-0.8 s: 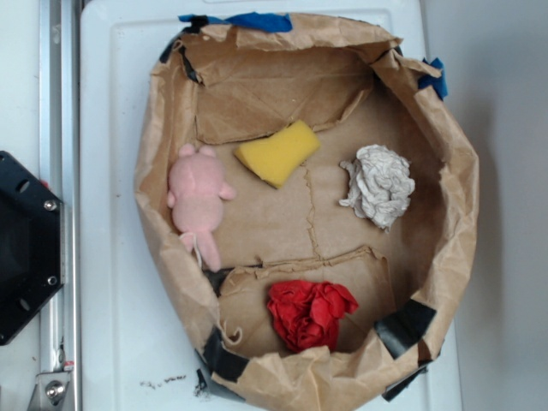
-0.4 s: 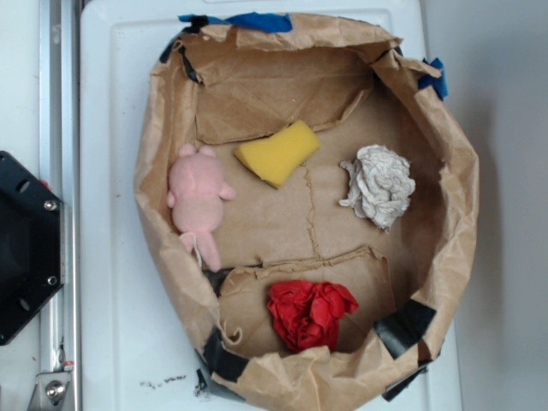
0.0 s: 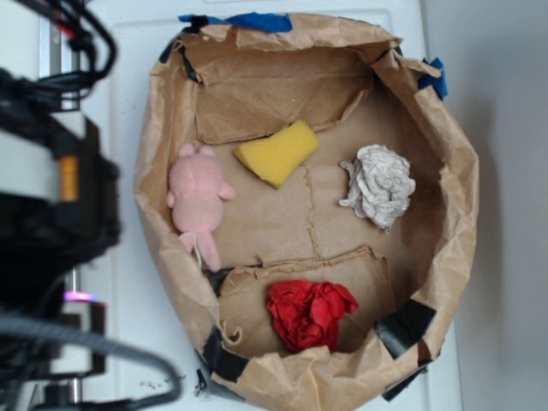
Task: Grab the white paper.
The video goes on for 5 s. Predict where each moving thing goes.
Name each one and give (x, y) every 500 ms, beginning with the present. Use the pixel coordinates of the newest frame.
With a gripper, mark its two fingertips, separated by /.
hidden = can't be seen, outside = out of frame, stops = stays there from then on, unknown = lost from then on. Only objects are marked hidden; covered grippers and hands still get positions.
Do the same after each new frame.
crumpled white paper: (378, 186) (378, 186) (378, 186) (378, 186) (378, 186) (378, 186) (383, 186) (393, 188) (389, 188) (382, 187) (383, 189)
robot's right gripper: (101, 160)/(109, 289) (204, 133)/(219, 243) (263, 135)/(280, 226) (306, 131)/(326, 215) (292, 133)/(307, 213) (294, 127)/(311, 207) (307, 127)/(324, 205) (374, 128)/(390, 202) (361, 128)/(372, 192) (347, 143)/(353, 176) (318, 151)/(321, 171)

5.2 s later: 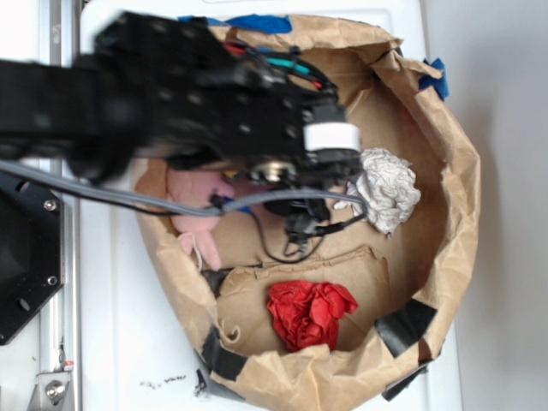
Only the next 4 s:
robot's right gripper: (301, 142)/(305, 163) (285, 127)/(288, 153) (302, 117)/(313, 179) (336, 108)/(354, 183) (353, 108)/(373, 182) (363, 126)/(380, 201) (378, 130)/(393, 206) (381, 139)/(393, 197) (381, 149)/(389, 188)

